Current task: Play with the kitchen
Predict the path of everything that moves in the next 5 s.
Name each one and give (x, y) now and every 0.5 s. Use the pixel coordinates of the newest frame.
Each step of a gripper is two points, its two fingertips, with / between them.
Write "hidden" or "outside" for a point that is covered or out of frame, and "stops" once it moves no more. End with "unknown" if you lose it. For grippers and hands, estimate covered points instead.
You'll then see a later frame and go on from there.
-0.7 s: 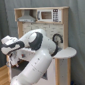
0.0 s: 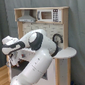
white toy oven door with window: (10, 69) (10, 69) (10, 69) (9, 70) (8, 70) (6, 70) (3, 71) stops
robot gripper: (20, 62)/(19, 61) (19, 63)/(18, 62) (18, 63)/(16, 62) (15, 64)/(14, 63) (12, 65)/(11, 64) (9, 65)/(8, 64) (5, 65)/(4, 65) (5, 65)/(4, 64) (5, 64)/(4, 63) (6, 63)/(5, 62) (7, 60)/(6, 60)

